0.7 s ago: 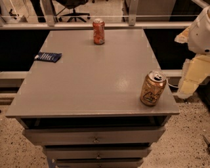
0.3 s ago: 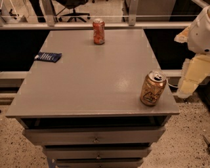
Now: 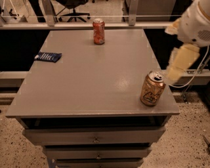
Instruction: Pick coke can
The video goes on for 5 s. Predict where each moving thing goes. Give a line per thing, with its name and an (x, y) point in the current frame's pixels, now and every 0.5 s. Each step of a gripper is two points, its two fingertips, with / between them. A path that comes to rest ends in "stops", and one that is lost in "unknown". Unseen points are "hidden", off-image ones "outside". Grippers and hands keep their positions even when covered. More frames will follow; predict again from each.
robot gripper: (168, 82)/(166, 31) (138, 57)/(143, 16) (122, 44)/(131, 8) (114, 38)/(125, 4) (108, 35)/(123, 5) (103, 34)/(121, 9) (100, 37)/(118, 13) (97, 39)/(113, 17) (94, 38)/(108, 19) (92, 35)/(102, 22) (94, 32)/(101, 23)

